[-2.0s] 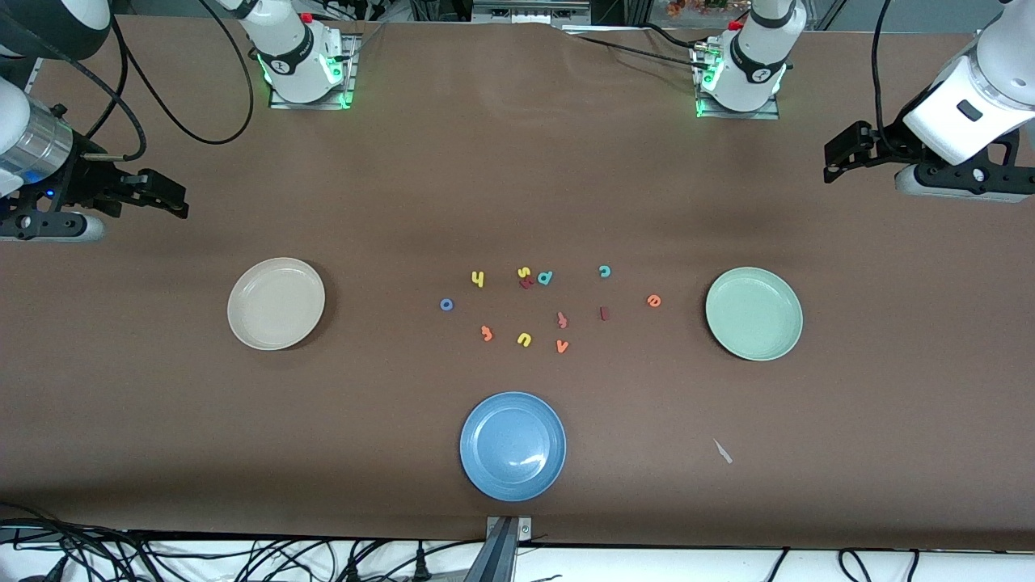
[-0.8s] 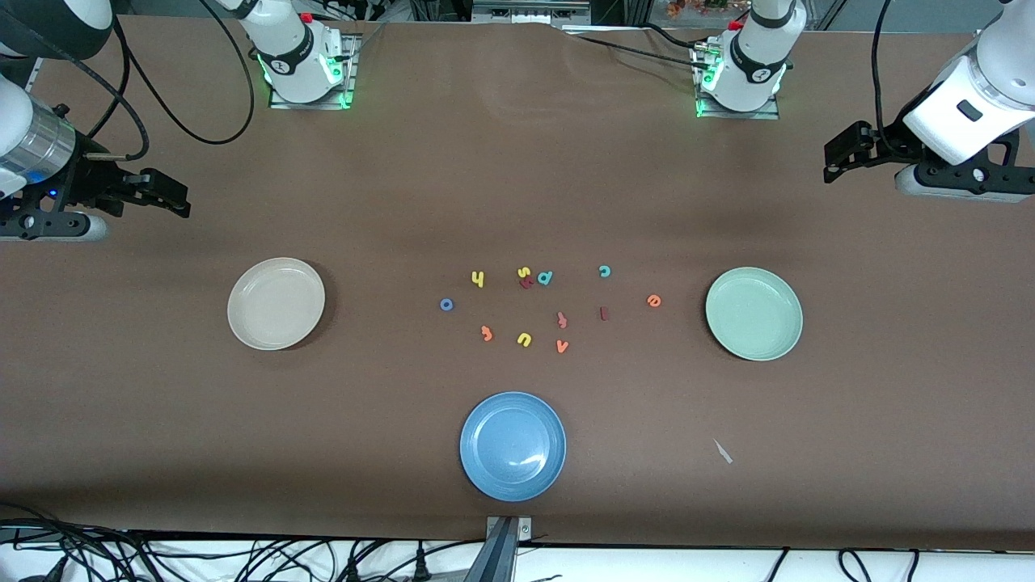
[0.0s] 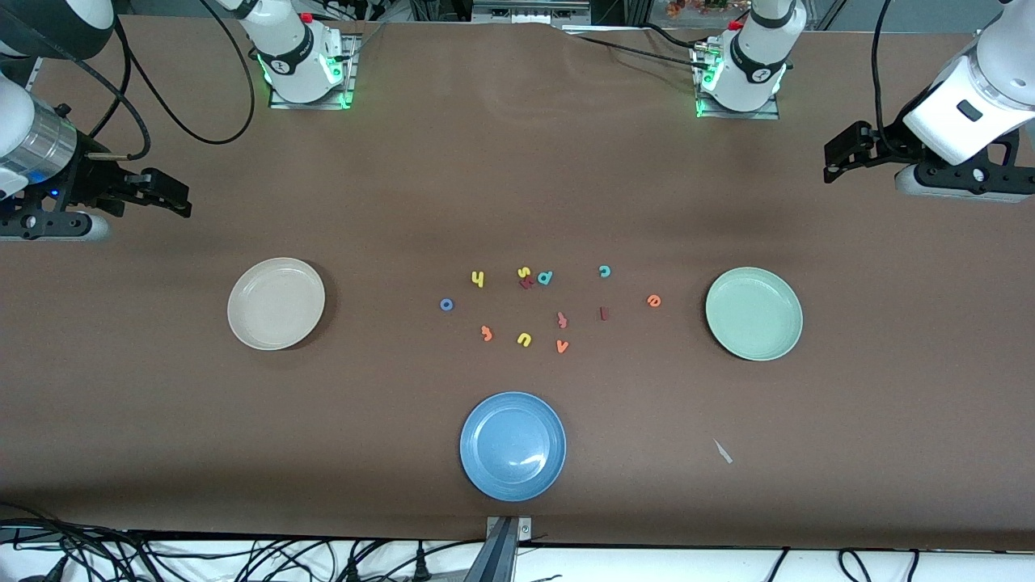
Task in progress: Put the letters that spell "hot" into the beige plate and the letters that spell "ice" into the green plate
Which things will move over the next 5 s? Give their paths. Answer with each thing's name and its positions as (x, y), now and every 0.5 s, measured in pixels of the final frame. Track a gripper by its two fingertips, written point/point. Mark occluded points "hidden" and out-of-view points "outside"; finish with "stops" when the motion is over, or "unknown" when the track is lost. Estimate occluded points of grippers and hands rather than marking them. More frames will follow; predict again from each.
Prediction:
robot's left gripper: (828, 176)/(892, 182) (828, 176)/(892, 182) (828, 176)/(892, 182) (827, 176)/(892, 182) (827, 176)/(892, 182) (827, 176)/(892, 182) (827, 176)/(892, 182) (827, 176)/(892, 182) (827, 176)/(892, 182) (822, 177)/(887, 183) (783, 189)/(845, 199)

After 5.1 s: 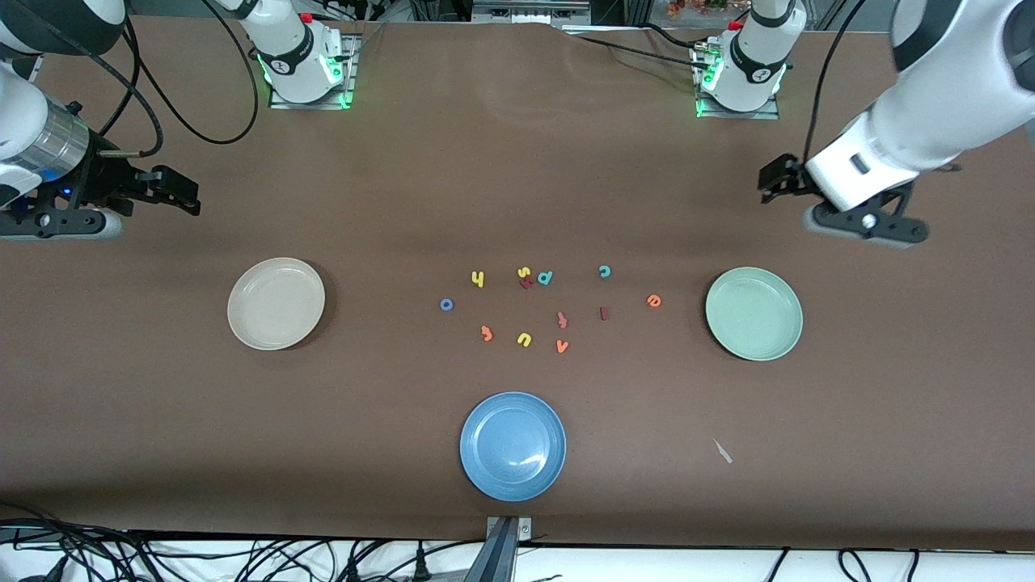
robot's left gripper: (767, 197)/(827, 208) (694, 241)/(746, 256) (649, 261)/(693, 276) (635, 280)/(675, 297) (637, 289)/(674, 309) (634, 288)/(670, 309) (637, 292)/(667, 311) (643, 301)/(654, 308) (650, 301)/(660, 308) (710, 315)/(721, 323) (717, 309)/(739, 330)
robot's right gripper: (135, 211)/(196, 211) (135, 211)/(196, 211) (136, 212)/(197, 212) (151, 224)/(210, 225) (223, 256)/(277, 259) (306, 283)/(355, 289) (382, 286)/(427, 290) (419, 291)/(460, 295) (426, 297)/(466, 300) (433, 302)/(459, 305) (440, 305)/(452, 306)

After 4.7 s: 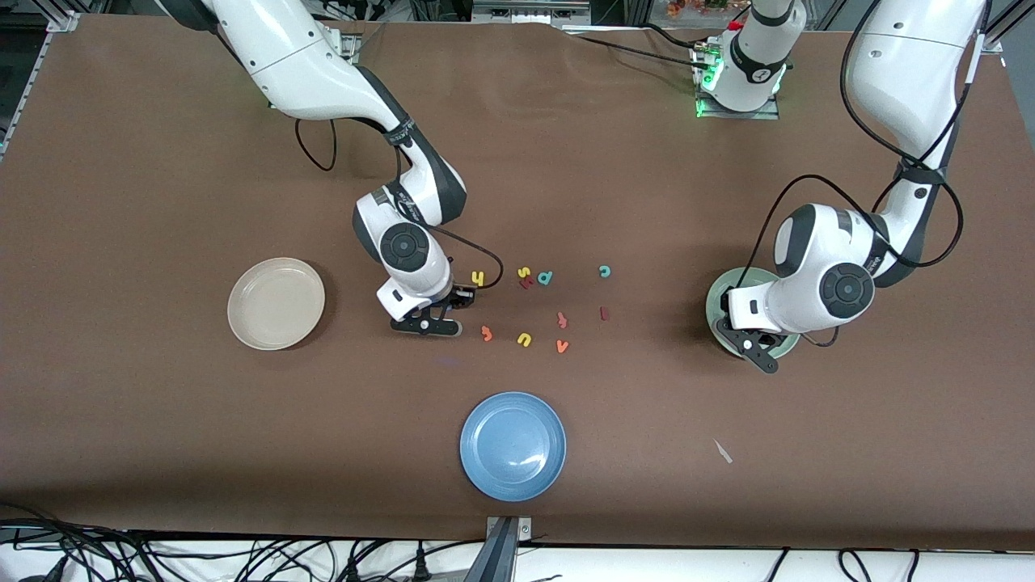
teal letter c: (605, 270) (605, 270) hidden hidden hidden hidden hidden hidden hidden hidden (734, 320)
robot's left gripper: (727, 317)/(737, 326) (700, 303)/(731, 330) (627, 282)/(667, 297) (588, 268)/(627, 269) (594, 270)/(618, 271) (601, 272)/(610, 272) (623, 275)/(633, 275) (722, 303)/(731, 306) (742, 306)/(752, 310) (726, 301)/(757, 313) (648, 289)/(689, 306)
robot's right gripper: (436, 303)/(456, 305) (440, 306)/(452, 307) (372, 320)/(385, 320) (278, 309)/(290, 310) (259, 298)/(271, 299) (253, 297)/(273, 299) (248, 296)/(291, 302) (336, 287)/(378, 294) (417, 274)/(457, 282) (450, 276)/(490, 280) (454, 286)/(490, 290)

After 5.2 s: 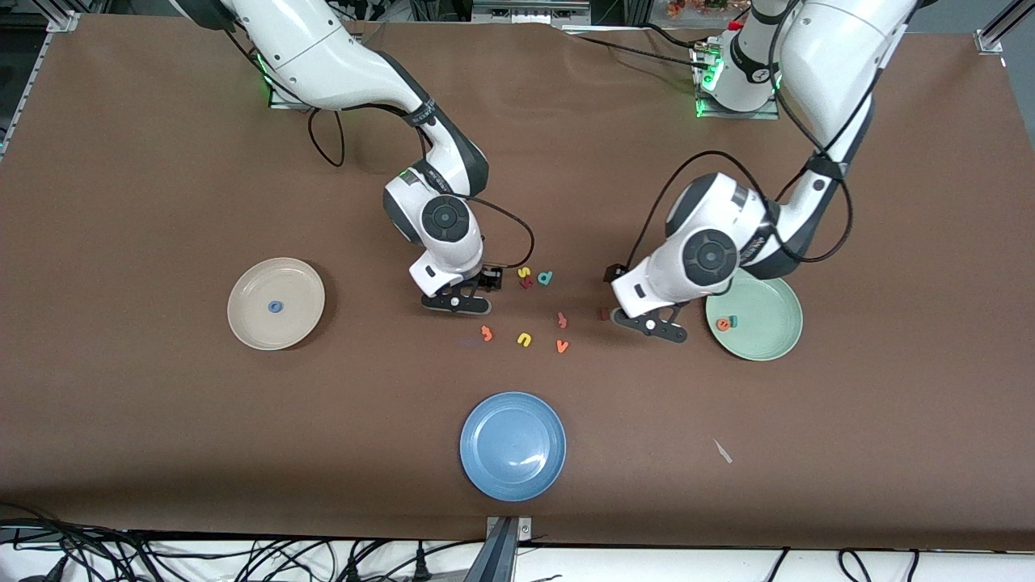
dark red letter i: (603, 314) (603, 314) hidden hidden hidden hidden hidden hidden hidden (746, 327) (746, 327)
robot's left gripper: (618, 283)/(660, 297) (612, 297)/(653, 308) (585, 300)/(625, 308) (587, 305)/(615, 310) (600, 307)/(603, 308) (628, 314)/(632, 314) (703, 310)/(706, 310) (746, 315)/(754, 317) (725, 312)/(763, 323) (740, 289)/(791, 305) (789, 247)/(850, 260)
robot's right gripper: (454, 285)/(487, 289) (460, 280)/(491, 283) (467, 285)/(487, 287) (468, 284)/(486, 286) (467, 284)/(485, 286) (471, 285)/(482, 286) (468, 288)/(469, 288) (461, 292)/(465, 293) (430, 285)/(462, 293) (398, 264)/(435, 282) (400, 245)/(430, 270)

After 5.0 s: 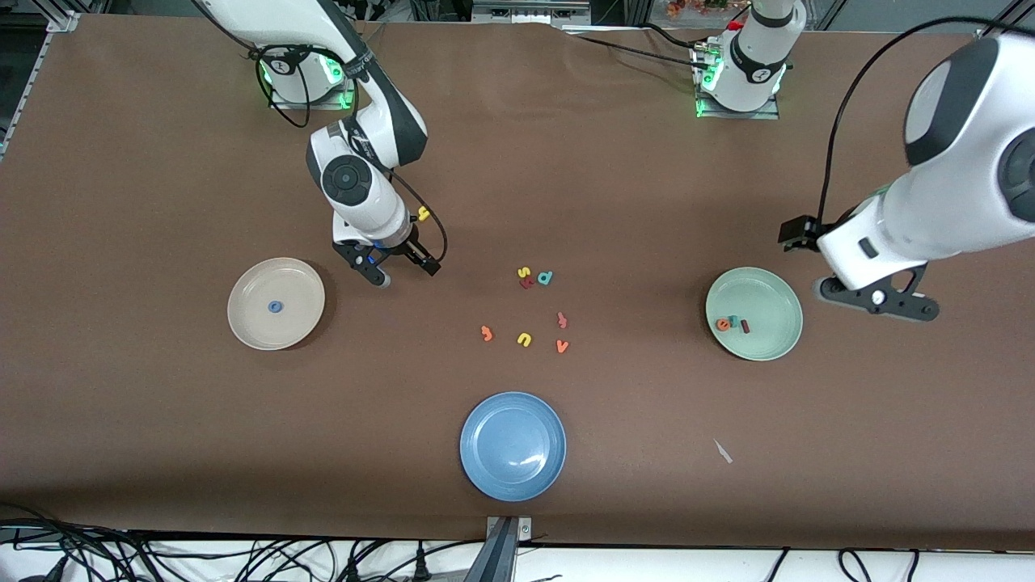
yellow letter h: (424, 212) (424, 212) hidden hidden hidden hidden hidden (424, 214) (425, 216) (409, 227) (360, 254)
robot's left gripper: (791, 243)/(853, 257) (833, 217)/(898, 224) (836, 198)/(901, 201) stops
robot's right gripper: (401, 244)/(430, 269) (413, 226)/(439, 252) (413, 212)/(437, 238) (413, 205)/(437, 230) (411, 204)/(434, 228) (413, 206)/(433, 227) (417, 207)/(434, 225) (419, 209)/(433, 224) (425, 213)/(432, 221) (425, 218)/(433, 224) (365, 262)/(375, 266)

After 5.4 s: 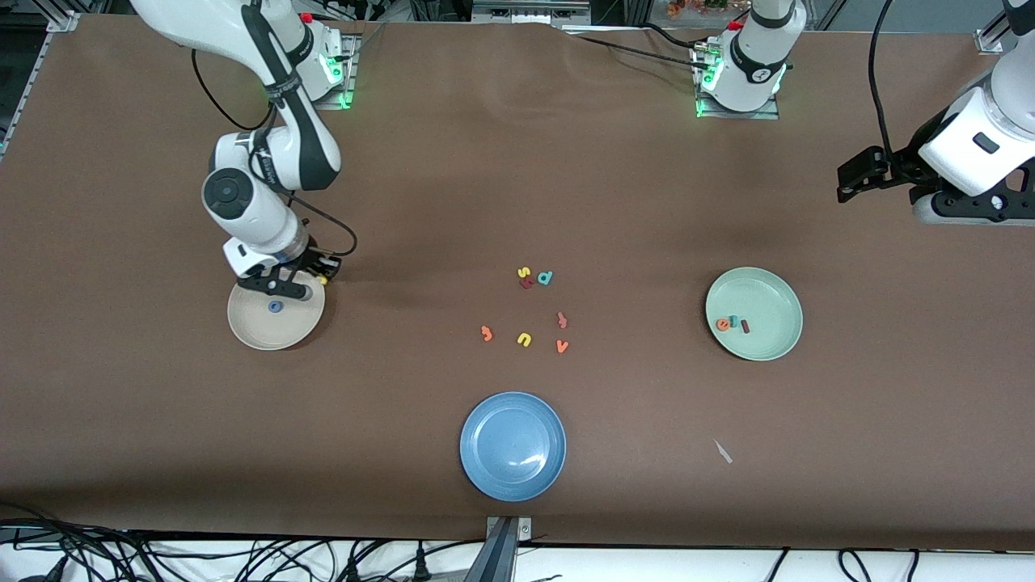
yellow letter h: (320, 276) (290, 288) (283, 296) hidden hidden (283, 296) stops
robot's right gripper: (318, 274)/(329, 276) (272, 290)/(289, 292) (287, 293)/(331, 299) (375, 303)/(420, 301) (440, 323)/(483, 311) (455, 338)/(495, 321) (465, 340)/(503, 322) (475, 339)/(497, 328) (482, 336)/(496, 330) (485, 334)/(494, 330) (479, 328)/(487, 324)

